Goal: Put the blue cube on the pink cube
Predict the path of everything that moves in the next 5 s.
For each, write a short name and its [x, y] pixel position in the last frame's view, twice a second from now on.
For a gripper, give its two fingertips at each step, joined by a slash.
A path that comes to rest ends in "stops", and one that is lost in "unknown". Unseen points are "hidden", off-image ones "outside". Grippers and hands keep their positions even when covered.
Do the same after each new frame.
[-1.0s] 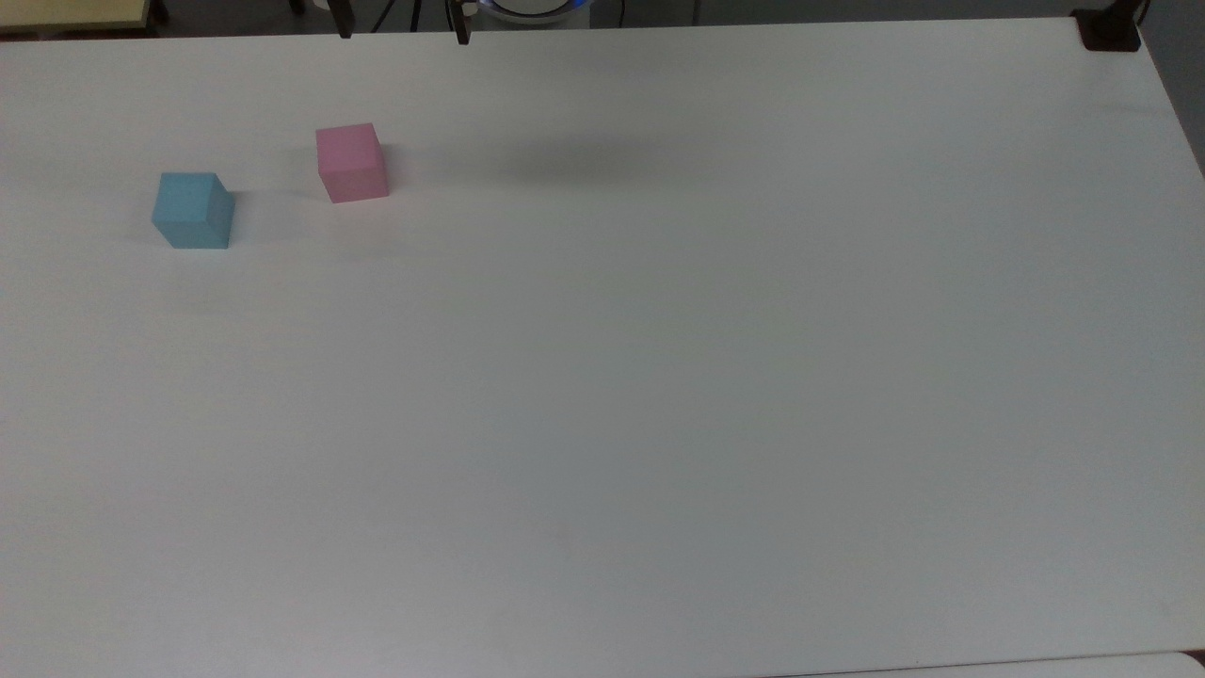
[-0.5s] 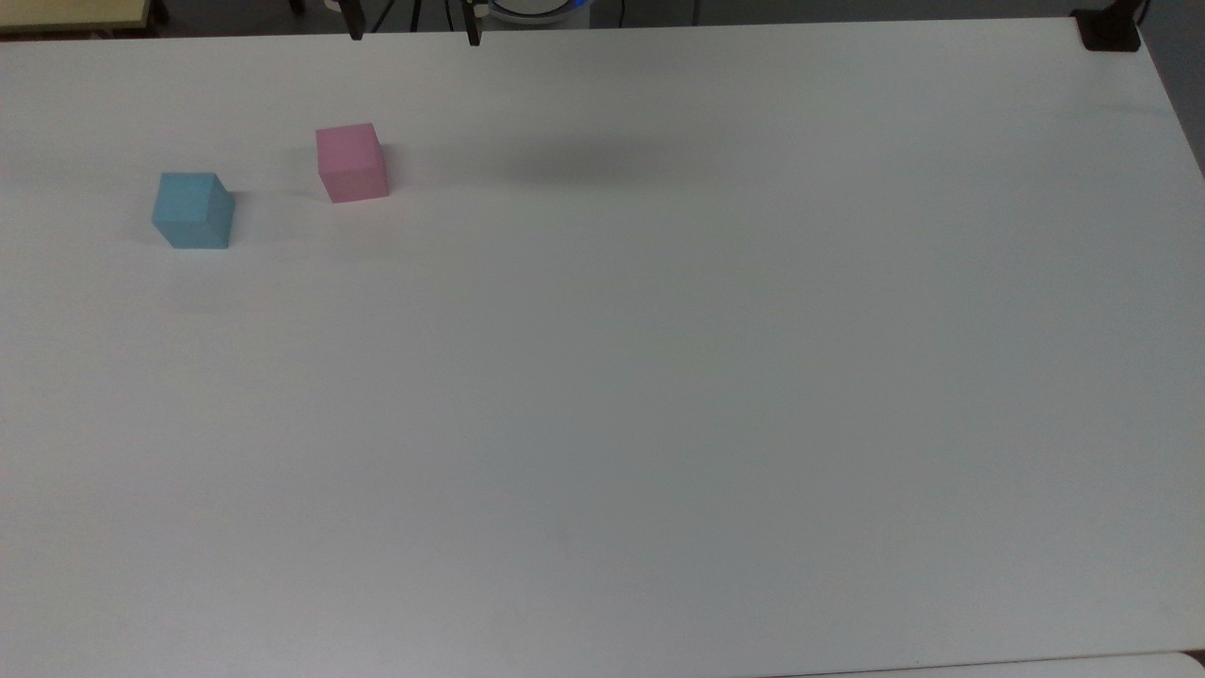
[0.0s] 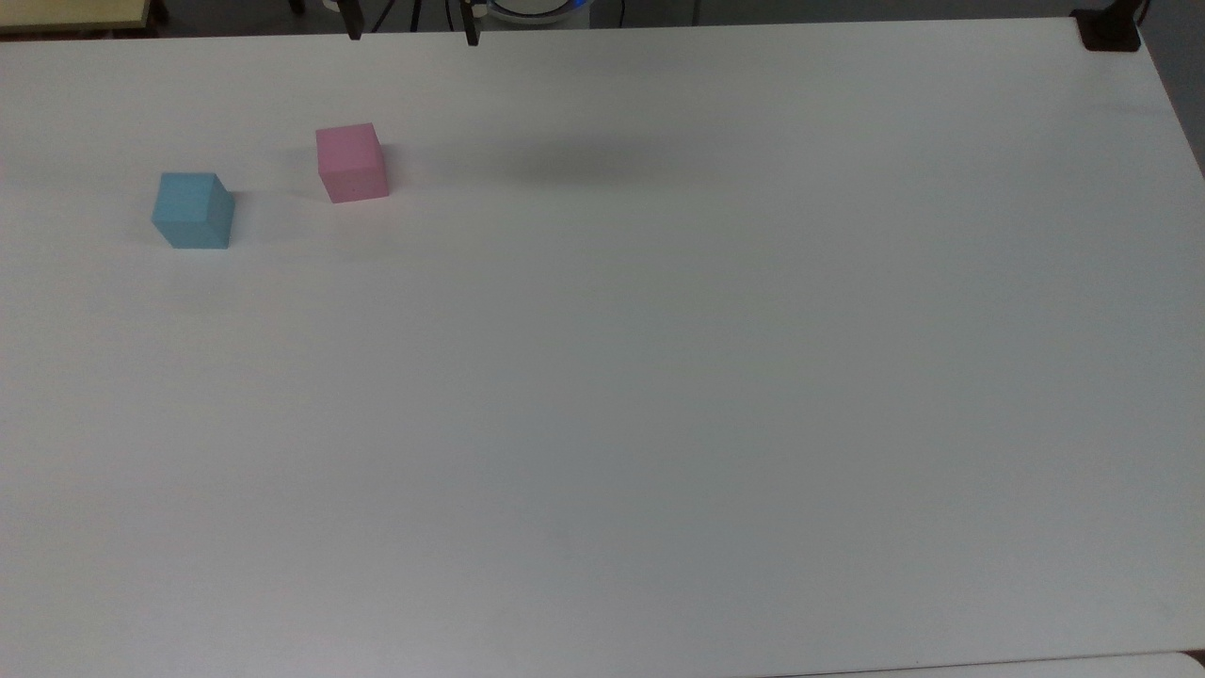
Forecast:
blue cube: [192, 209] [192, 209] [192, 209] [192, 209] [192, 209] [192, 209] [182, 188] [223, 92] [308, 95] [339, 130] [333, 124]
gripper: [358, 20]/[465, 22] [356, 20]/[462, 22] [217, 11]/[327, 16] [114, 72]/[213, 87] [110, 152]/[199, 159] [149, 187]/[231, 191] [164, 181]/[216, 186] [196, 67]/[248, 60] [286, 95]/[334, 84] [305, 118]/[354, 108] [280, 113]/[358, 98]

